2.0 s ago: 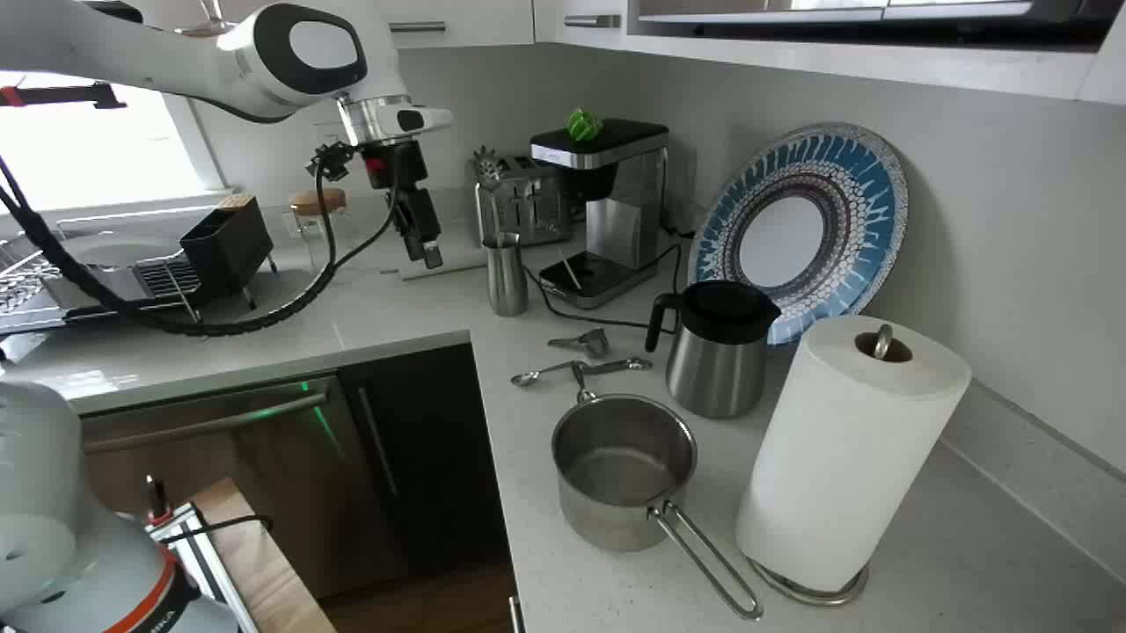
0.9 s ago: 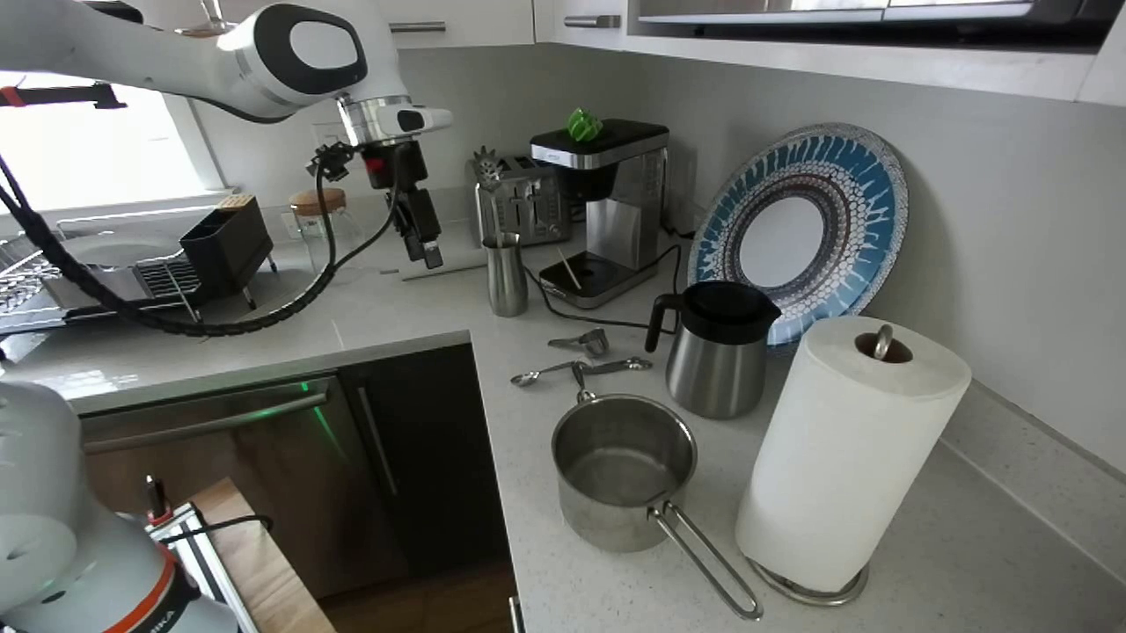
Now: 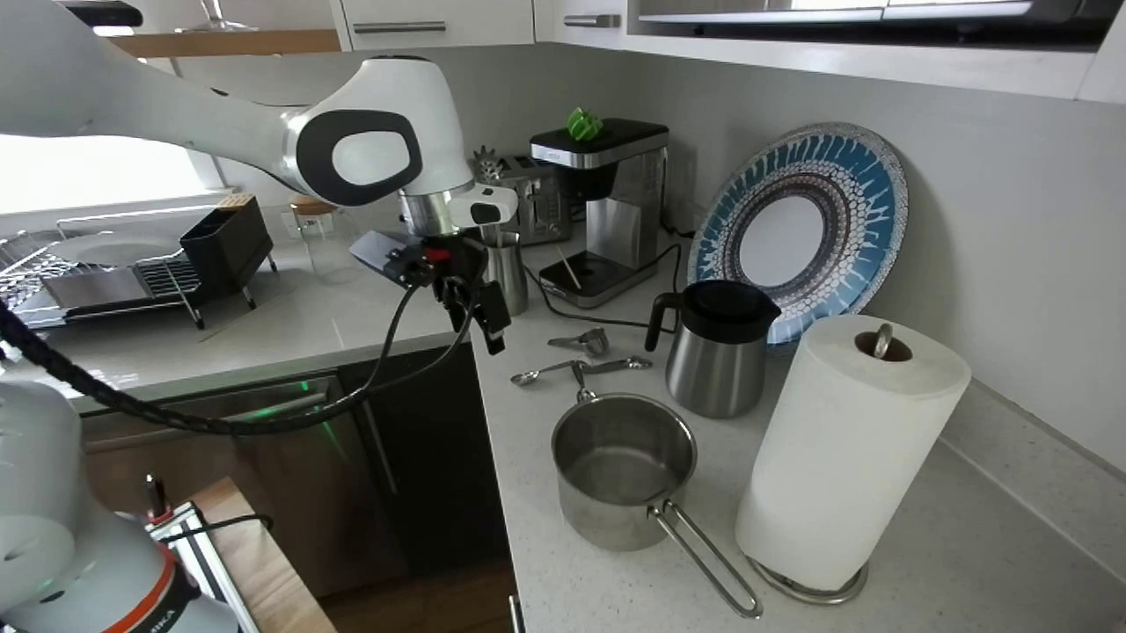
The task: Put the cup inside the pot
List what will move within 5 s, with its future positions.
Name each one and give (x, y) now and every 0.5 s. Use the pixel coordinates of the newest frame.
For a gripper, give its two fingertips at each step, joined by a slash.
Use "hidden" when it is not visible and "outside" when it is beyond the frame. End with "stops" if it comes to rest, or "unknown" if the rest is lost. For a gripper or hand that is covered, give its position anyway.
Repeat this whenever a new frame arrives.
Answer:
stainless steel cup: (505, 274) (505, 274) (505, 274) (505, 274) (505, 274) (505, 274) (505, 274) (505, 274) (508, 273) (505, 269) (475, 273)
metal pasta server: (493, 211) (493, 211) (493, 211) (493, 211) (493, 211) (493, 211) (493, 211) (493, 211) (495, 210) (493, 206) (467, 207)
gripper: (497, 352)/(464, 332) (498, 253)/(473, 224) (503, 210)/(480, 183) (492, 222)/(480, 192) (503, 246)/(500, 219) (514, 261)/(509, 236) (513, 261)/(505, 238) (513, 264)/(507, 251) (512, 262)/(512, 261) (510, 257)/(509, 256) (481, 254)/(480, 253)

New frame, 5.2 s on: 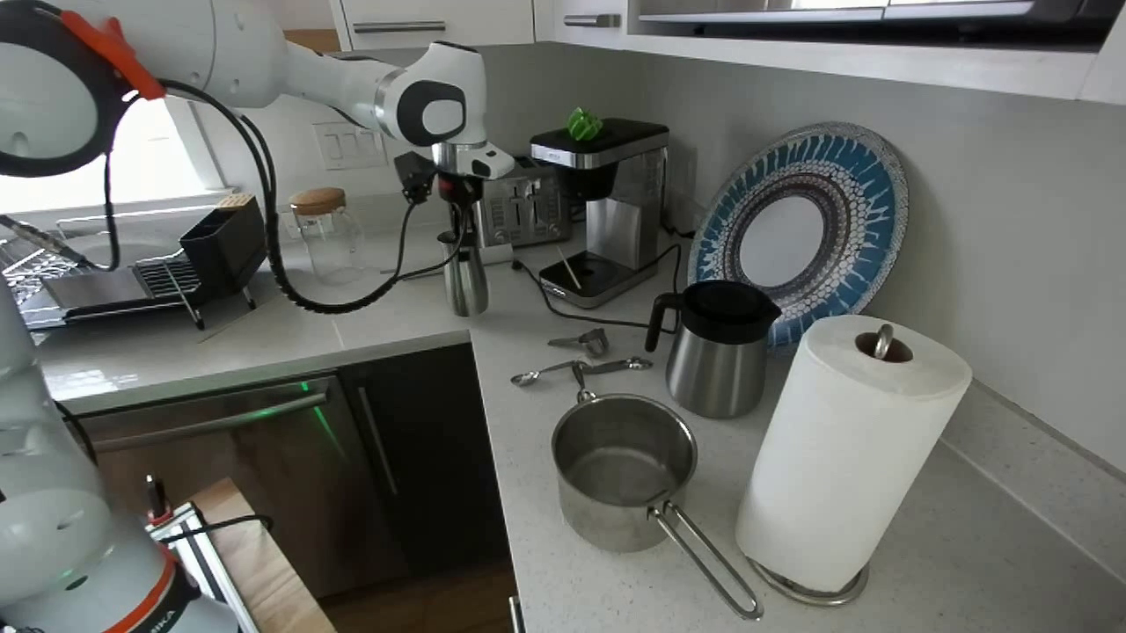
stainless steel cup: (463, 274) (454, 284) (463, 289) (473, 298) (483, 315) (511, 332) (529, 332) (551, 343) (574, 360) (598, 377) (597, 413)
metal pasta server: (456, 207) (452, 211) (470, 210) (489, 212) (508, 221) (518, 212) (483, 213) (485, 237) (503, 268) (521, 299) (528, 340)
gripper: (465, 262)/(464, 261) (451, 275)/(451, 273) (458, 278)/(459, 276) (453, 291)/(455, 290) (449, 301)/(451, 299) (478, 322)/(480, 320) (493, 326)/(495, 322) (502, 351)/(505, 347) (552, 374)/(554, 371) (576, 381)/(578, 377) (573, 418)/(575, 415)

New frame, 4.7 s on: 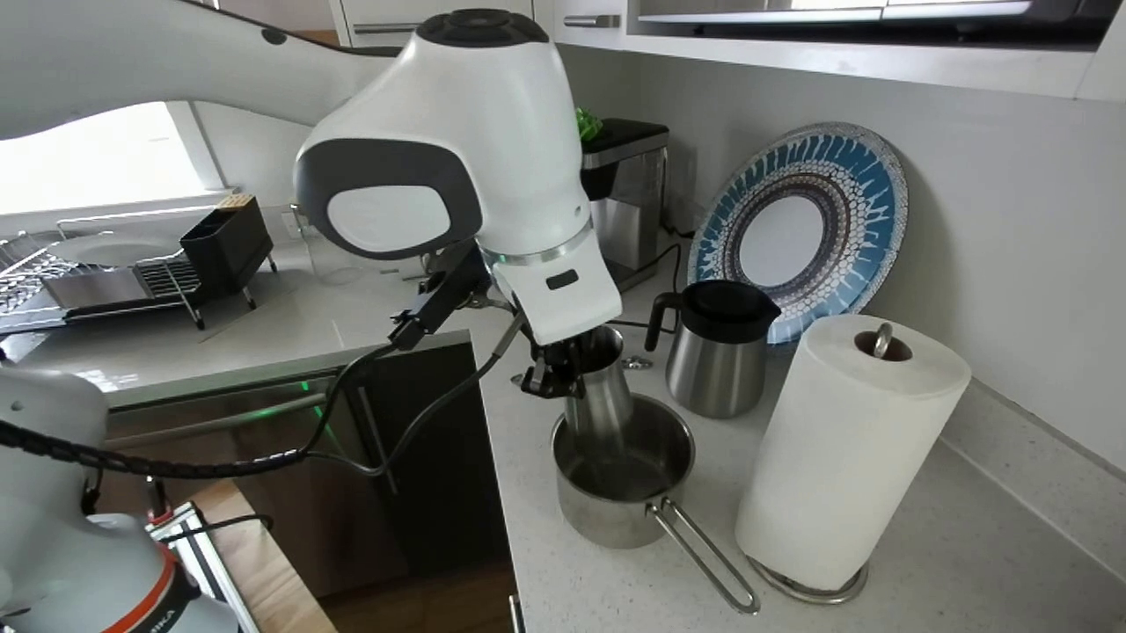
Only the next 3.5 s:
stainless steel cup: (596, 390) (598, 433) (599, 441) stops
metal pasta server: (524, 316) (532, 360) (534, 371) stops
gripper: (576, 397)/(577, 394) (577, 437)/(579, 434) (587, 453)/(595, 441) (589, 452)/(622, 403) (563, 411)/(597, 332) (481, 268)/(501, 212) (467, 149)/(454, 136) (470, 83)/(431, 89)

